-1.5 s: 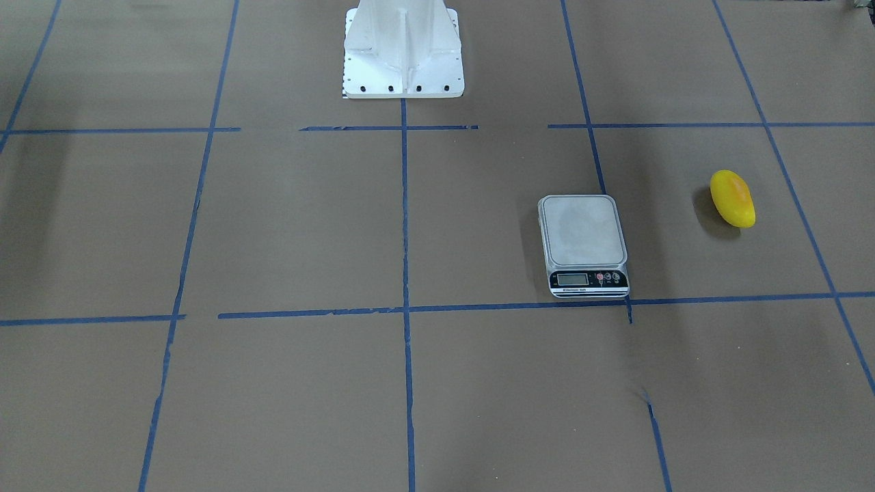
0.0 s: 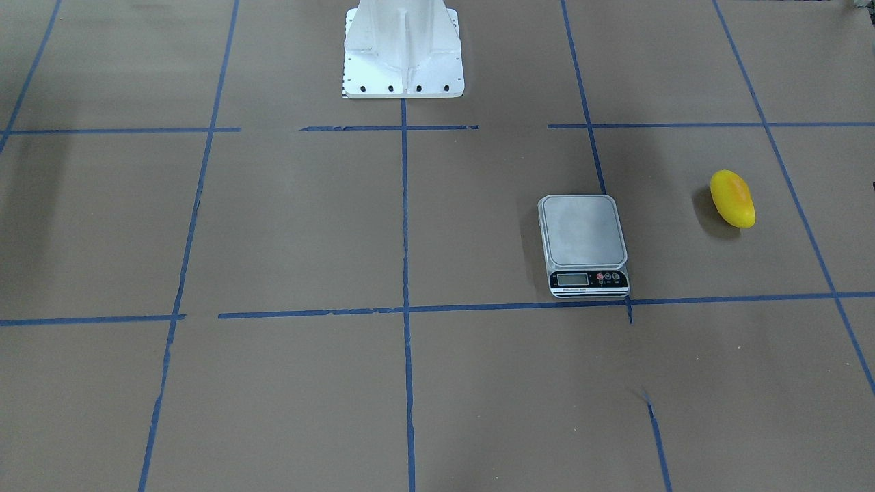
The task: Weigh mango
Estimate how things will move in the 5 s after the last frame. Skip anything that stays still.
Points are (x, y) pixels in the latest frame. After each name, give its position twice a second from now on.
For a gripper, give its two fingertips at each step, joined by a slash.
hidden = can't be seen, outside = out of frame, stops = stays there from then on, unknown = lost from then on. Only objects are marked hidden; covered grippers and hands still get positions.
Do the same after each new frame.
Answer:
yellow mango: (733, 198) (733, 198) (733, 198) (733, 198) (732, 198) (727, 195) (700, 199) (633, 213) (596, 222) stops
robot's left gripper: outside (847, 198)/(798, 196) (780, 196)/(738, 198) (771, 204)/(728, 206) (752, 203)/(710, 203) (739, 203)/(708, 203) (695, 195)/(668, 193) (626, 219)/(597, 221) (604, 224)/(574, 227) stops

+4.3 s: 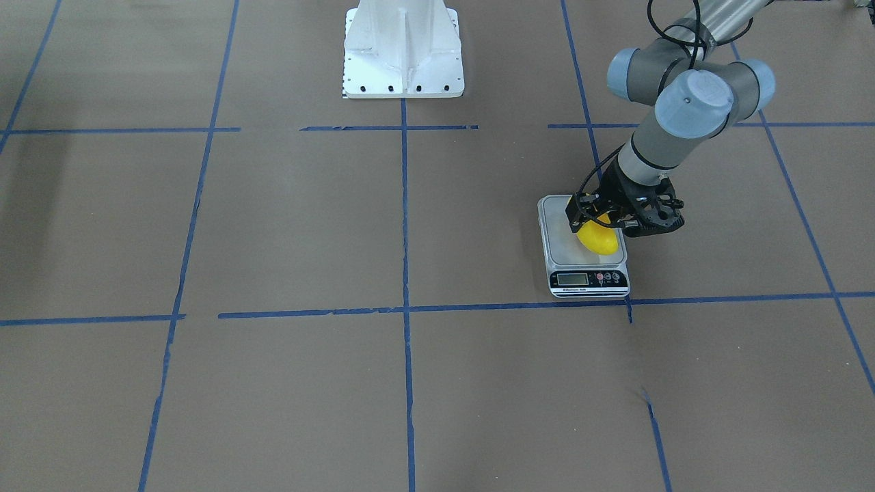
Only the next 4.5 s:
robot's left gripper: (603, 226)/(573, 230) (603, 229)/(573, 232) (607, 227)/(570, 232) (620, 221)/(577, 226) (692, 216)/(640, 214) (864, 228)/(803, 219) outside outside stops

